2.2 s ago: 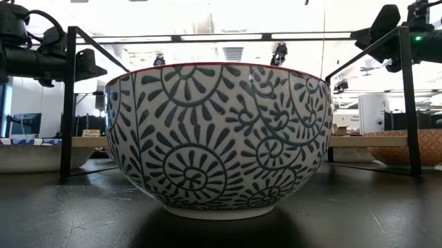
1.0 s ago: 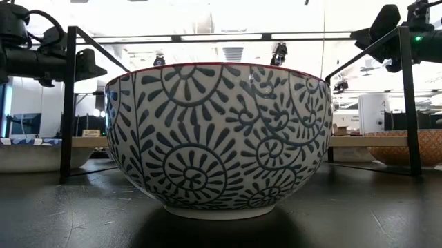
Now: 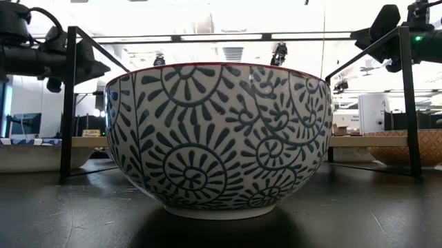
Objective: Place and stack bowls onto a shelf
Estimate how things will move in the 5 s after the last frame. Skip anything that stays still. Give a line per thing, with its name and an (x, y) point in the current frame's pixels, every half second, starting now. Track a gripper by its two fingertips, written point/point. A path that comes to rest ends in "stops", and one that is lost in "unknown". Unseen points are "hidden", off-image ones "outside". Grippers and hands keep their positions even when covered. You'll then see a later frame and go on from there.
left gripper: (110, 70)/(108, 68) (120, 87)/(119, 85) (123, 109)/(123, 106) (115, 127)/(121, 123) (111, 135)/(123, 132) (113, 139)/(126, 136) (117, 141)/(130, 138) (121, 143)/(133, 140) (124, 143)/(132, 141) (133, 138)/(137, 137) (149, 124)/(153, 123)

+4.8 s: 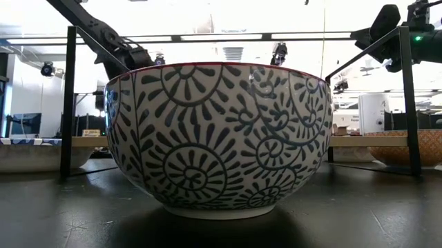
left gripper: (142, 131)/(146, 130) (160, 114)/(163, 113) (174, 100)/(178, 99) (174, 95)/(177, 93) (171, 89)/(174, 88) (158, 84)/(161, 82) (151, 83)/(154, 81) (152, 97)/(156, 96) (155, 96)/(163, 94) (159, 90)/(171, 87) (147, 88)/(160, 85)

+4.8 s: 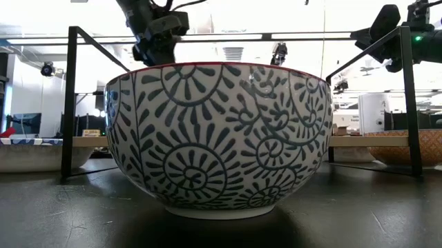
white bowl with blue patterned rim: (39, 154) (39, 154) (39, 154) (39, 154) (39, 154) (39, 154) (39, 154) (40, 154) (39, 149) (44, 139) (71, 113)
left gripper: (162, 86)/(175, 83) (125, 91)/(136, 88) (88, 97)/(97, 93) (52, 97)/(53, 93) (19, 94)/(11, 89) (4, 109)/(0, 106) (1, 128)/(0, 125) (6, 149)/(2, 146) (3, 140)/(1, 136) (8, 127)/(8, 123) (46, 104)/(46, 99)

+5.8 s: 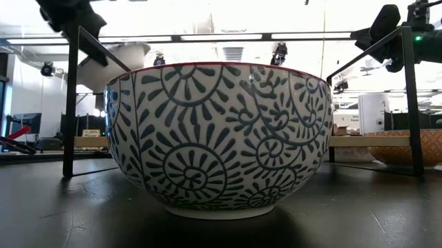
white bowl with blue patterned rim: (115, 70) (126, 57) (138, 44) (150, 30) (166, 24) (175, 25) (192, 33) (195, 34) (197, 34) (201, 33) (211, 30)
left gripper: (106, 65)/(107, 60) (120, 53)/(121, 47) (133, 40)/(134, 35) (146, 27)/(148, 22) (161, 15)/(161, 10) (169, 17)/(169, 12) (180, 34)/(181, 29) (179, 35)/(181, 30) (179, 35)/(180, 30) (180, 33)/(181, 28) (182, 27)/(184, 22)
right gripper: (350, 35)/(355, 43) (352, 36)/(357, 46) (353, 36)/(359, 48) (355, 37)/(360, 51) (358, 30)/(359, 46) (358, 13)/(355, 29) (348, 1)/(346, 14) (341, 0)/(341, 4) (324, 0)/(325, 3) (305, 0)/(306, 8) outside

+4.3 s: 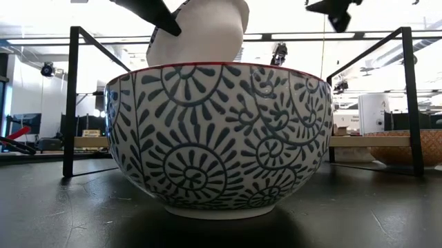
white bowl with blue patterned rim: (197, 34) (207, 31) (217, 28) (226, 24) (232, 19) (238, 18) (251, 27) (232, 44) (205, 63) (185, 76) (177, 80)
left gripper: (179, 35)/(180, 30) (181, 30)/(183, 24) (184, 24)/(185, 18) (187, 18)/(189, 12) (192, 11)/(194, 5) (194, 7)/(196, 1) (204, 6)/(206, 0) (191, 8)/(197, 3) (171, 11)/(183, 6) (158, 10)/(173, 7) (155, 9)/(171, 7)
right gripper: (305, 0)/(306, 8) outside outside outside outside outside outside outside (215, 54)/(212, 60) (208, 57)/(204, 64) (203, 61)/(199, 67)

